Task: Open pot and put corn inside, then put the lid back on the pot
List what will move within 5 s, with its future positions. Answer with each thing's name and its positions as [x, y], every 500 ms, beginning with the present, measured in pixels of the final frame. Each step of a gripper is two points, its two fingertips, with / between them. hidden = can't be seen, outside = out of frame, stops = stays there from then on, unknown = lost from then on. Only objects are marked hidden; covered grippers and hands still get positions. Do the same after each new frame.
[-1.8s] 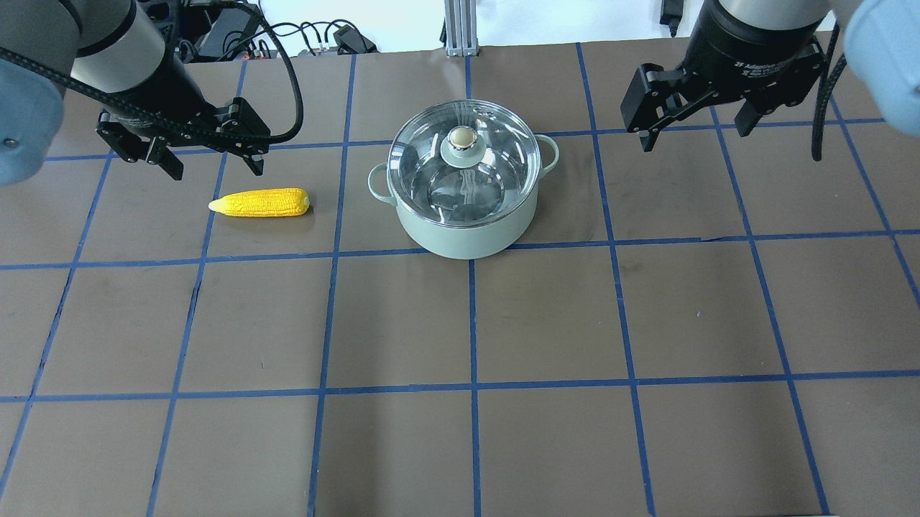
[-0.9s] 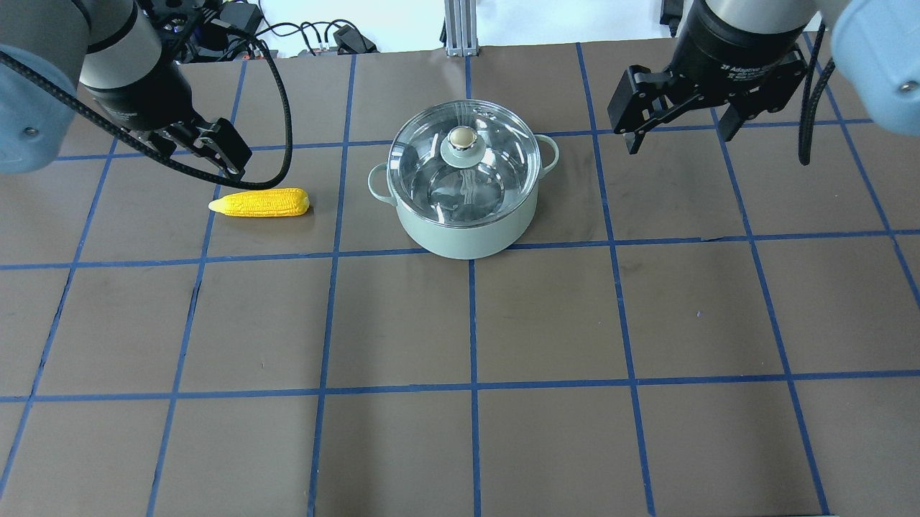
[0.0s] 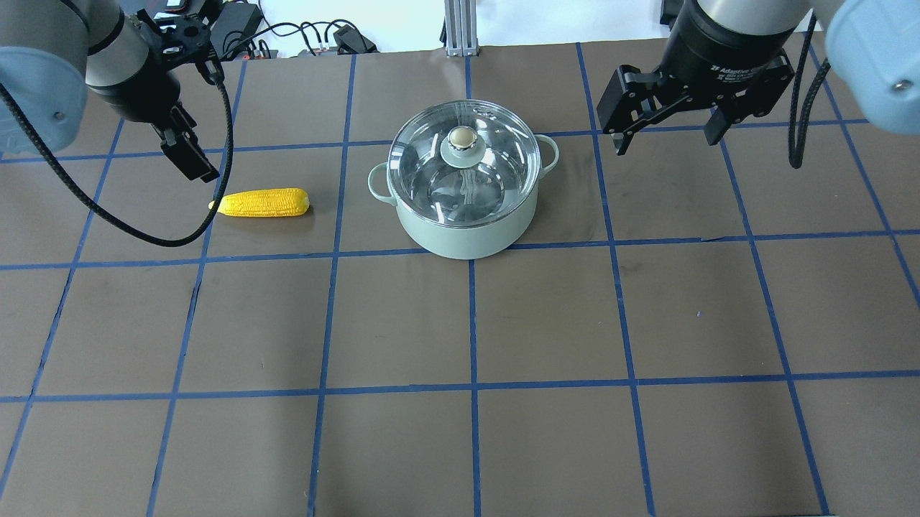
yellow corn cob: [260, 203] [260, 203] [260, 203] [260, 203] [260, 203] [248, 191] [234, 177] [227, 157] [241, 145] [254, 145] [262, 145]
robot's left gripper: [192, 131]/[213, 177] [216, 148]/[224, 190] [236, 156]/[240, 197] [252, 175]/[251, 213] [258, 184]/[256, 222] [260, 193]/[259, 224] [237, 187]/[238, 205] [226, 152]/[227, 169] [241, 140]/[241, 157] [257, 140]/[257, 157] [260, 142]/[260, 159]
robot's right gripper: [620, 148]/[702, 140] [620, 149]/[702, 140] [620, 149]/[702, 141] [621, 150]/[703, 141] [619, 151]/[700, 142] [619, 150]/[701, 141] [615, 128]/[695, 119] [574, 87]/[647, 82] [486, 101]/[550, 99] [443, 125]/[502, 125] [440, 136]/[493, 135]

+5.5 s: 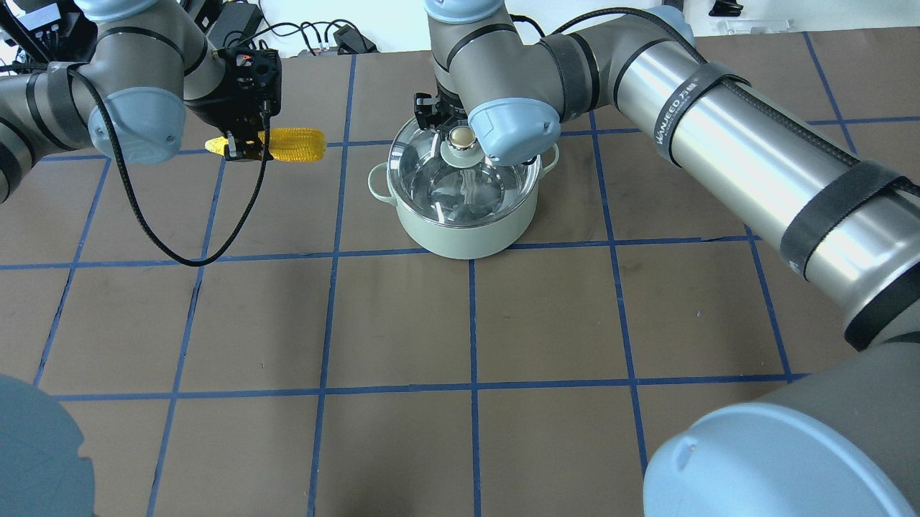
yellow corn cob: [267, 145] [277, 142] [286, 139] [308, 135] [368, 129] [431, 129] [456, 143] [465, 161] [470, 176] stops
glass pot lid with knob: [464, 162] [464, 162] [463, 160] [508, 139] [603, 141] [656, 156] [661, 160] [663, 159] [663, 159] [649, 158] [593, 152]
robot's left gripper: [268, 141]/[268, 158] [280, 140]/[279, 157] [287, 136]/[287, 153] [296, 131]/[296, 149] [364, 130]/[366, 148] [428, 122]/[433, 140] [453, 142]/[460, 159] [454, 150]/[463, 169] [444, 131]/[469, 174] [388, 109]/[425, 148] [317, 92]/[367, 117]
robot's right gripper: [441, 138]/[490, 137] [449, 139]/[479, 138] [444, 135]/[474, 135] [469, 105]/[501, 103] [592, 92]/[632, 89] [632, 117]/[674, 111] stops

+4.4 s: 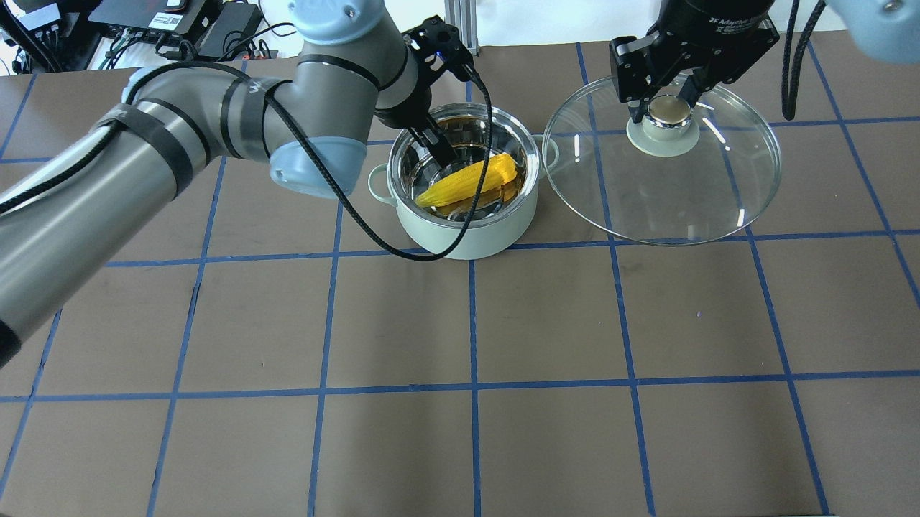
glass pot lid with knob: [663, 159] [607, 153] [550, 148] [496, 143] [458, 157] [454, 164] [460, 162] stops
robot's left gripper: [410, 115]/[444, 156] [328, 89]/[375, 119] [277, 114]/[337, 128] [238, 137]/[309, 139] [211, 148]/[287, 150] [213, 155]/[288, 155] [224, 163]/[298, 162] [227, 171]/[300, 169] [209, 172]/[282, 167] stops
robot's right gripper: [635, 117]/[677, 111] [635, 118]/[677, 111] [607, 96]/[646, 90] [479, 111]/[513, 109] [436, 132]/[467, 132] [433, 139]/[463, 137] [439, 138]/[468, 136] stops

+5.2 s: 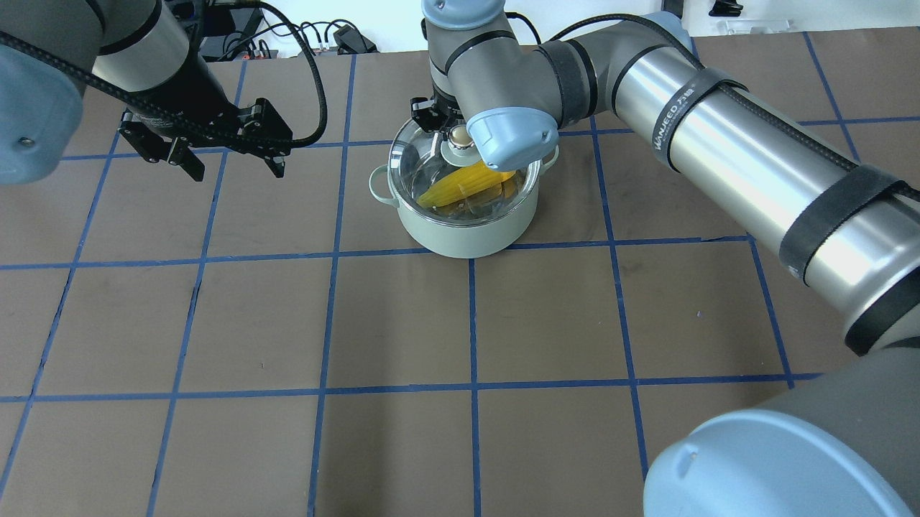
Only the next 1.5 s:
robot's right gripper: [445, 138]/[473, 136] [435, 131]/[488, 127] [489, 120]/[555, 115] [611, 155]/[691, 150]

